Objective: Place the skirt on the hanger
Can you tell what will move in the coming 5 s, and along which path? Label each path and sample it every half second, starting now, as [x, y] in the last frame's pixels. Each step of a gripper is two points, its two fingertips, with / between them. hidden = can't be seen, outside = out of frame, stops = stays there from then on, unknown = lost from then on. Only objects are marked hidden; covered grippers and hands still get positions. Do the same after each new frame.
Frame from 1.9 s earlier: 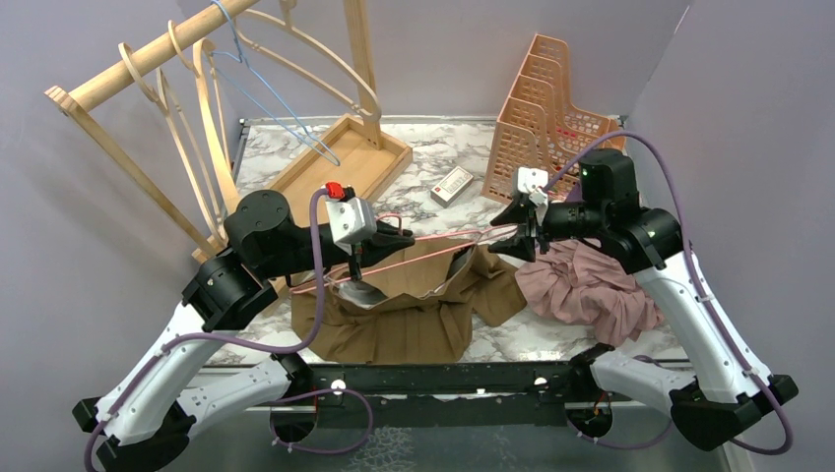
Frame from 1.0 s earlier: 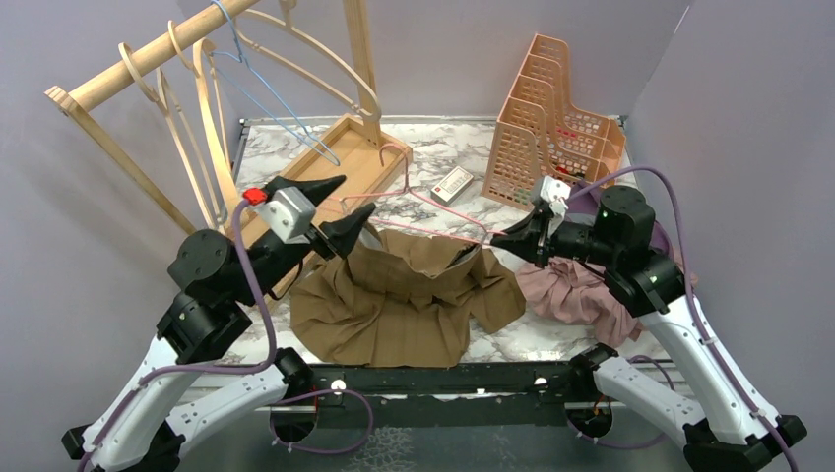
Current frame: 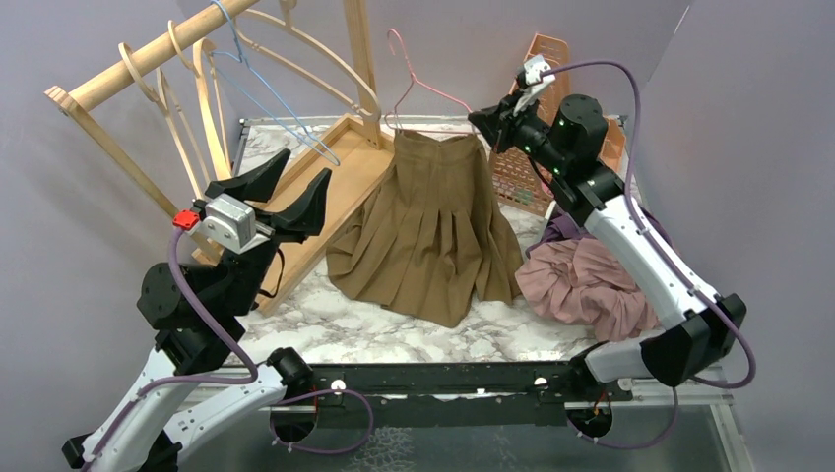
brown pleated skirt: [429, 229] [423, 200] [416, 171] [412, 151] [411, 147] [410, 150] [405, 156] [408, 152] [422, 152] [415, 167] [416, 188]
pink wire hanger: [428, 102] [413, 73] [398, 44] [384, 22] [370, 17] [358, 17] [351, 22] [367, 17] [380, 18] [373, 33] [350, 39]
curved wooden hanger: [298, 55] [298, 55] [298, 55] [298, 55] [298, 55] [298, 55] [296, 53] [297, 53] [299, 53] [302, 53] [331, 55]
robot's left gripper: [295, 150]/[330, 167] [290, 152]/[326, 168] [305, 159]/[338, 174] [316, 168]/[347, 182] [317, 171]/[348, 185] [317, 171]/[348, 185] [313, 174]/[343, 187] [313, 175]/[343, 188] [316, 178]/[346, 190] [311, 179]/[342, 189] [318, 185]/[348, 193]
robot's right gripper: [472, 114]/[472, 114] [451, 77]/[451, 77] [442, 28]/[442, 28] outside outside outside [388, 19]/[388, 19] [393, 12]/[393, 12] outside [405, 23]/[406, 22] [416, 52]/[422, 47]

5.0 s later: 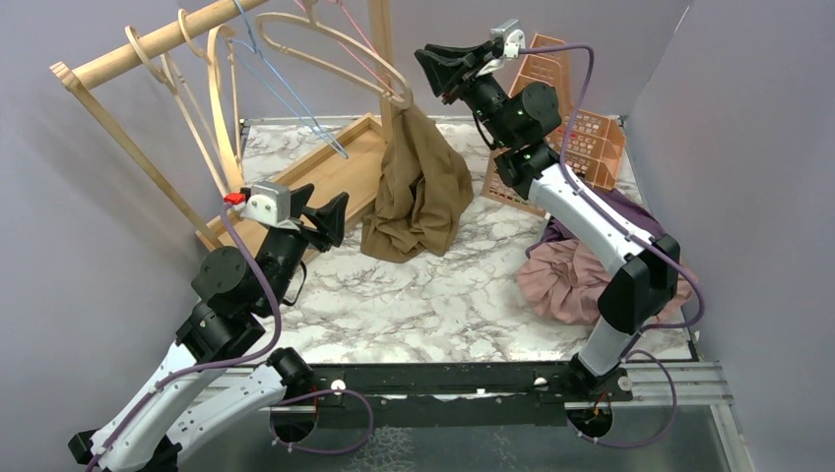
brown pleated skirt: [416, 188] [411, 186] [411, 185] [411, 184] [413, 185] [415, 186] [425, 205] [437, 228] [448, 247] [457, 261] [462, 274]
pink wire hanger: [350, 39] [342, 42] [343, 40] [347, 39] [359, 40] [371, 42] [401, 100] [435, 172] [452, 227] [449, 261] [449, 285]
curved wooden hanger: [331, 55] [313, 55] stops
robot's left gripper: [318, 185]/[348, 193] [319, 188]/[348, 195] [318, 190]/[347, 196] [319, 190]/[348, 195] [318, 190]/[348, 195] [316, 190]/[346, 195] [334, 203]/[361, 207] [367, 191]/[395, 200] [387, 192]/[417, 227] [422, 252]/[426, 267] [426, 251]/[429, 267]
robot's right gripper: [416, 52]/[422, 47] [404, 69]/[416, 60] [378, 85]/[393, 74] [367, 85]/[375, 79] [372, 73]/[372, 73] [392, 77]/[392, 77] [455, 131]/[456, 131] [524, 218]/[524, 218] [531, 277]/[531, 277] [530, 295]/[530, 295] [511, 287]/[515, 262]

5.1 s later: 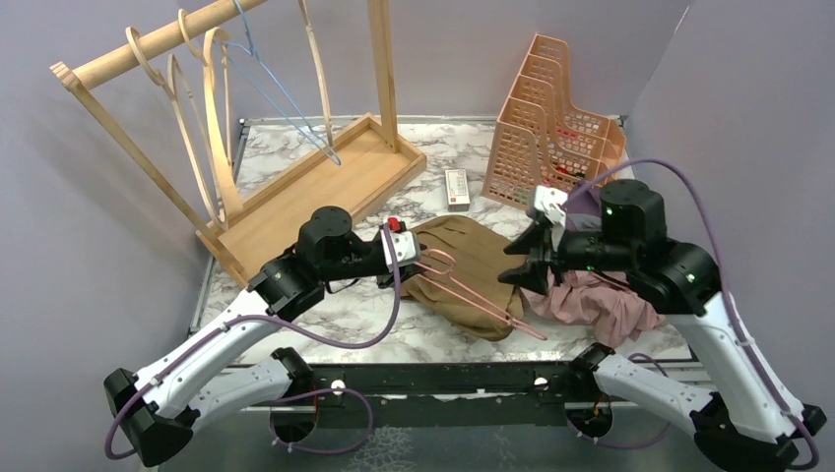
brown pleated skirt: [462, 275] [460, 274] [458, 274] [460, 277] [463, 280] [463, 284] [452, 292] [433, 302] [427, 306] stops
pink wire hanger: [451, 286] [459, 275] [467, 265] [494, 274] [520, 284] [545, 289] [544, 285] [524, 277] [523, 281] [532, 290] [534, 292]
robot's left gripper: [428, 251]/[431, 266] [431, 240]/[436, 254] [438, 238]/[443, 251] [433, 222]/[446, 246] [421, 190]/[446, 213] [441, 226]/[467, 239] [429, 267]/[436, 269] [386, 287]/[401, 287] [420, 217]/[445, 226] [465, 229]/[474, 242] [479, 242]/[482, 254]
robot's right gripper: [498, 275]/[503, 252] [470, 258]/[474, 235] [451, 253]/[453, 239] [468, 242]/[468, 242] [513, 260]/[513, 260] [557, 257]/[557, 257] [550, 252]/[550, 252] [515, 251]/[515, 251] [515, 250]/[516, 250] [534, 261]/[534, 261] [539, 265]/[539, 265]

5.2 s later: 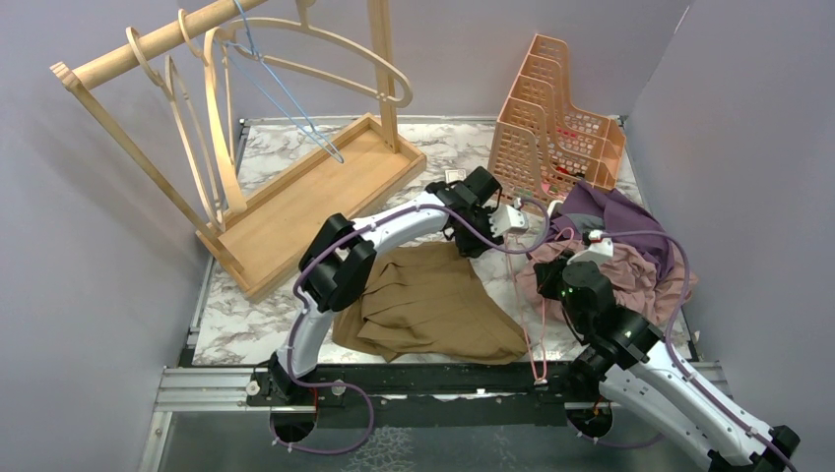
brown pleated skirt: [427, 306] [427, 306] [427, 305] [428, 298] [440, 274] [447, 263] [449, 263] [448, 272] [447, 278] stops
pink wire hanger: [534, 292] [534, 292] [533, 291] [532, 281] [531, 239] [499, 249] [488, 257] [490, 263] [491, 254] [486, 235] [483, 232]
robot's left gripper: [475, 245]/[477, 257] [467, 250]/[468, 260] [466, 254]/[466, 254] [454, 226]/[454, 226] [461, 177]/[461, 177] [420, 163]/[420, 163] [403, 233]/[403, 233] [397, 231]/[397, 231] [411, 257]/[419, 261] [423, 329]/[430, 339] [399, 341]/[411, 353]
robot's right gripper: [539, 265]/[539, 265] [539, 265]/[539, 265] [539, 264]/[539, 264] [537, 253]/[537, 253] [536, 216]/[536, 216] [521, 184]/[521, 183] [477, 252]/[477, 251] [480, 251]/[480, 251] [483, 231]/[483, 231] [472, 200]/[472, 200] [472, 203]/[472, 203]

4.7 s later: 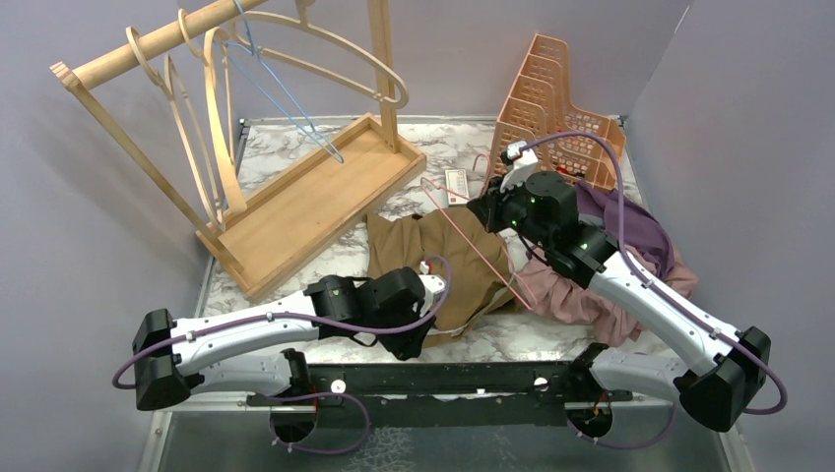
pink wire hanger: [483, 232] [483, 232] [484, 231] [485, 235] [482, 258] [478, 281] stops
robot's left gripper: [408, 342]/[419, 354] [399, 341]/[410, 353] [396, 339]/[402, 345] [402, 316]/[402, 316] [382, 258]/[382, 258] [375, 252]/[375, 252] stops
robot's right gripper: [471, 202]/[471, 202] [472, 203]/[472, 203] [473, 202]/[473, 202] [479, 207]/[479, 207] [488, 248]/[488, 248] [472, 275]/[472, 275] [472, 270]/[472, 269] stops

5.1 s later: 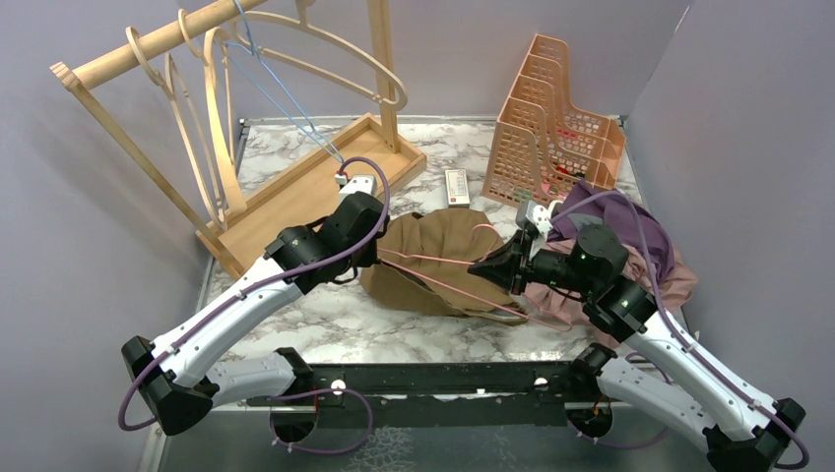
brown pleated skirt: [441, 266] [440, 266] [441, 266] [445, 269] [445, 263] [445, 265] [447, 281] [451, 300] stops
pink wire hanger: [475, 279] [472, 279] [471, 279] [471, 278] [487, 263] [489, 212] [480, 213] [469, 230] [464, 231] [460, 228] [418, 235]
robot's left gripper: [370, 248]/[370, 248] [373, 248]/[373, 248] [386, 251]/[386, 251] [406, 255]/[406, 255] [397, 222]/[417, 231] [406, 143]/[434, 186] [435, 166]/[444, 194] [435, 195]/[441, 220] [436, 208]/[442, 233] [445, 227]/[445, 227] [412, 235]/[412, 235]
robot's right gripper: [469, 265]/[469, 265] [466, 266]/[466, 266] [463, 265]/[463, 265] [463, 261]/[463, 261] [475, 248]/[475, 247] [473, 186]/[473, 186] [459, 198]/[459, 197] [457, 219]/[457, 218] [455, 207]/[455, 207] [460, 225]/[460, 210] [510, 243]/[521, 214]

